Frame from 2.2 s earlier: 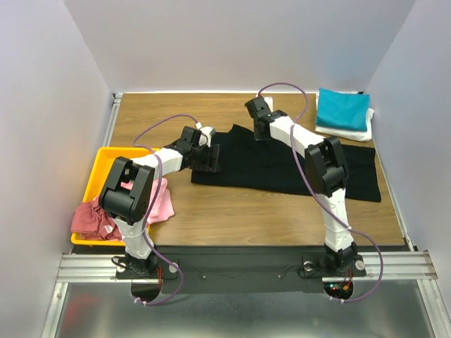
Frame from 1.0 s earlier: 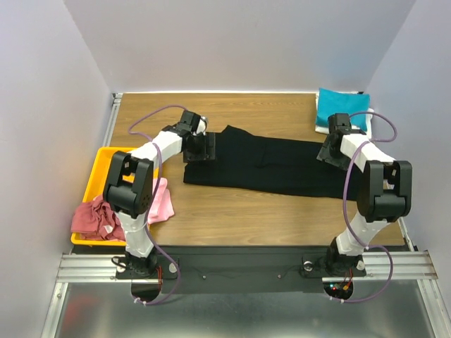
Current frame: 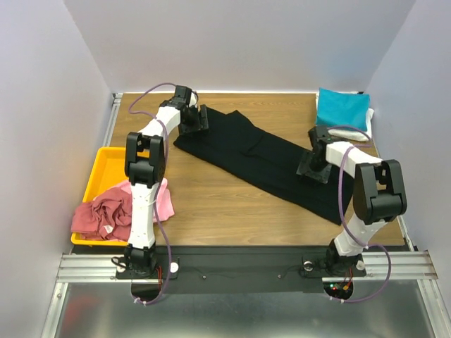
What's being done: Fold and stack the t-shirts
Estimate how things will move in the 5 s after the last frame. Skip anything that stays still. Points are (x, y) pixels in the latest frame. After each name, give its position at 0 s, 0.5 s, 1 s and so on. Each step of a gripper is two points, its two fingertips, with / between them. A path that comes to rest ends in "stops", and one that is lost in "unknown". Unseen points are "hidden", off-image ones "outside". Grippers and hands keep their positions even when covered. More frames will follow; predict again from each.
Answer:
black t-shirt: (266, 163) (259, 164) (258, 164) (259, 165) (256, 164) (248, 164) (241, 163) stops
robot's left gripper: (192, 136)/(209, 132) (186, 124)/(203, 121) (192, 135)/(210, 131) (203, 140)/(220, 136) (202, 129)/(219, 125) (200, 125)/(217, 121) (196, 120)/(213, 115) (194, 118)/(210, 113) (206, 129)/(227, 127) (212, 195)/(233, 194) (220, 207)/(240, 206)
robot's right gripper: (298, 180)/(312, 185) (274, 175)/(291, 180) (284, 177)/(305, 182) (282, 186)/(303, 190) (263, 192)/(283, 196) (248, 191)/(267, 195) (241, 189)/(260, 193) (242, 180)/(263, 182) (290, 184)/(312, 191) (297, 203)/(313, 208) (293, 203)/(307, 207)

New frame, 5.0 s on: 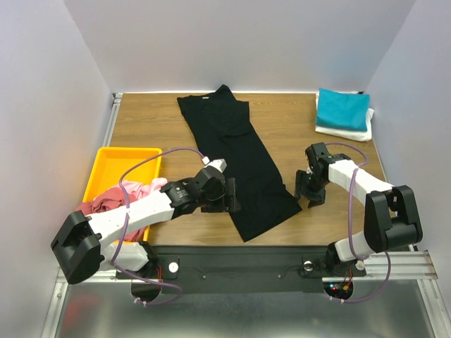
black t-shirt: (239, 163) (239, 163) (239, 163) (239, 163) (239, 163) (239, 163) (239, 164) (238, 160) (234, 150) (232, 144) (230, 141)
robot's left gripper: (220, 207)/(240, 206) (220, 210)/(241, 209) (225, 222)/(245, 224) (238, 230)/(256, 234) (244, 236)/(253, 239) (248, 238)/(249, 238) (246, 238)/(247, 239) (245, 233)/(246, 233) (232, 201)/(233, 201) (222, 174)/(223, 174) (210, 164)/(211, 164)
robot's right gripper: (293, 203)/(307, 207) (294, 208)/(301, 210) (294, 210)/(294, 210) (293, 210)/(293, 210) (293, 210)/(293, 210) (293, 210)/(293, 210) (295, 205)/(295, 205) (292, 198)/(292, 198) (280, 169)/(280, 169) (270, 150)/(270, 150) (261, 141)/(261, 141)

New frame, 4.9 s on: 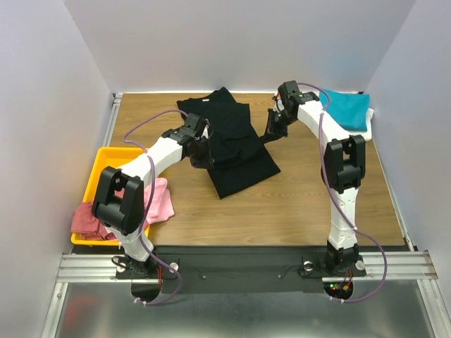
black t-shirt: (230, 142) (228, 139) (228, 139) (228, 139) (228, 139) (228, 139) (238, 147) (246, 167) (248, 176) stops
robot's left gripper: (212, 167)/(212, 167) (205, 156)/(205, 156) (200, 156)/(205, 155) (192, 132)/(214, 127) (211, 183)/(233, 181) (221, 177)/(242, 177) (222, 183)/(243, 185) (233, 212)/(254, 219) (231, 189)/(255, 192) (207, 190)/(230, 190) (208, 198)/(230, 199)
robot's right gripper: (262, 142)/(262, 142) (259, 140)/(259, 140) (251, 132)/(257, 134) (247, 123)/(260, 128) (260, 155)/(274, 158) (268, 164)/(270, 164) (275, 178)/(275, 178) (282, 200)/(282, 200) (276, 186)/(291, 189) (271, 176)/(285, 177) (269, 179)/(283, 179)

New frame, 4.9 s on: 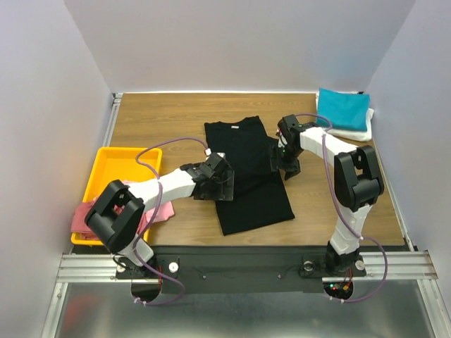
robot's left gripper: (208, 198)/(230, 198) (209, 196)/(230, 197) (210, 194)/(225, 194) (209, 190)/(222, 190) (209, 182)/(223, 182) (215, 186)/(217, 185) (219, 182)/(219, 182) (222, 174)/(222, 174) (221, 174)/(222, 174) (207, 171)/(229, 168) (213, 194)/(235, 195)
robot's right gripper: (270, 179)/(283, 179) (267, 171)/(278, 172) (269, 174)/(274, 174) (271, 175)/(271, 175) (271, 175)/(271, 175) (271, 174)/(271, 174) (276, 169)/(277, 169) (281, 164)/(281, 164) (281, 166)/(281, 166) (273, 164)/(289, 165) (281, 192)/(298, 194)

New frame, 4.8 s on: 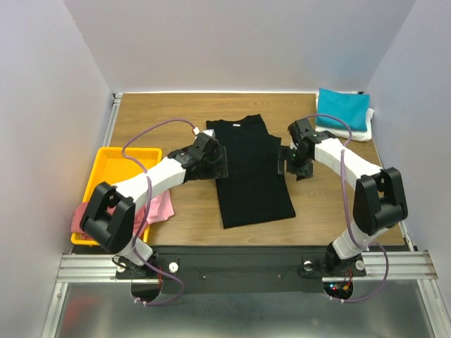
black t-shirt: (249, 172) (249, 172) (249, 172) (249, 172) (249, 172) (249, 172) (249, 174) (247, 186) (248, 201) (248, 205) (248, 208)
robot's left gripper: (203, 175)/(226, 174) (216, 223)/(238, 225) (219, 224)/(242, 224) (218, 223)/(241, 223) (221, 223)/(235, 224) (224, 222)/(230, 223) (229, 224)/(230, 224) (236, 231)/(236, 231) (237, 245)/(238, 245) (243, 248)/(243, 248) (238, 236)/(238, 236)
robot's right gripper: (278, 178)/(297, 179) (286, 211)/(300, 214) (286, 212)/(297, 214) (290, 213)/(290, 213) (290, 213)/(290, 213) (290, 213)/(290, 213) (290, 211)/(290, 211) (295, 209)/(295, 209) (294, 206)/(294, 206) (291, 191)/(291, 191) (284, 181)/(284, 182)

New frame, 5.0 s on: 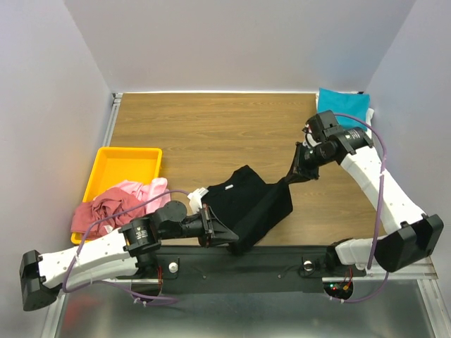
black t-shirt: (248, 208) (246, 207) (245, 206) (245, 202) (245, 199) (243, 193) stops
robot's left gripper: (238, 236)/(238, 236) (230, 224)/(230, 224) (222, 218)/(222, 217) (215, 212)/(215, 212) (211, 205)/(211, 205) (203, 190)/(207, 186) (179, 143)/(195, 133) (186, 199)/(204, 188) (199, 203)/(217, 194) (209, 198)/(224, 190) (222, 196)/(237, 188)
robot's right gripper: (284, 181)/(284, 182) (275, 169)/(275, 169) (268, 166)/(268, 166) (264, 161)/(264, 161) (261, 162)/(261, 162) (258, 154)/(262, 155) (260, 129)/(278, 135) (277, 155)/(291, 161) (274, 170)/(287, 174) (264, 181)/(277, 184) (249, 192)/(260, 193)

